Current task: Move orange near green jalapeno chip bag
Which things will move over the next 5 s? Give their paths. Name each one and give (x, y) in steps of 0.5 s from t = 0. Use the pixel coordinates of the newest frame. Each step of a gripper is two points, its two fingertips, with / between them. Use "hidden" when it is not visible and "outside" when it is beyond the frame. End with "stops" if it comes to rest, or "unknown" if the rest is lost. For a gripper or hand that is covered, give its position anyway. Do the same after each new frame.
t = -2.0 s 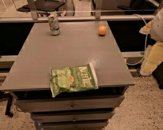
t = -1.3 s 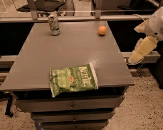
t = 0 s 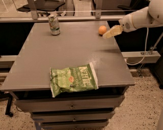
orange: (102, 30) (102, 30) (102, 30) (102, 30) (102, 30) (103, 29) (104, 28) (104, 29) (102, 35) (100, 44) (97, 54)
robot gripper with yellow fingers: (104, 37)/(106, 33) (99, 35)/(101, 31) (96, 34)/(99, 30) (96, 34)/(99, 30) (97, 33)/(99, 29) (97, 31)/(100, 28) (99, 30)/(101, 26) (99, 30)/(101, 26) (97, 37)/(99, 32) (95, 47)/(96, 40) (92, 58)/(92, 49)

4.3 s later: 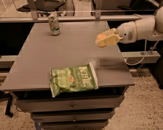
orange: (101, 41) (98, 50) (95, 59) (93, 65) (93, 67) (94, 67) (96, 67) (97, 66) (97, 64) (103, 65) (105, 64)
robot gripper with yellow fingers: (96, 43)/(98, 37) (93, 54)/(94, 46) (90, 63)/(90, 54) (88, 70)/(88, 60) (89, 72)/(89, 63) (90, 72)/(90, 63) (91, 72)/(91, 63) (92, 71)/(92, 62) (92, 71)/(93, 61) (100, 76)/(100, 54) (103, 76)/(102, 52)

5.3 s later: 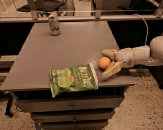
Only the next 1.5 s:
robot gripper with yellow fingers: (103, 76)/(103, 52) (106, 75)/(105, 51) (108, 73)/(108, 48) (114, 71)/(113, 47)

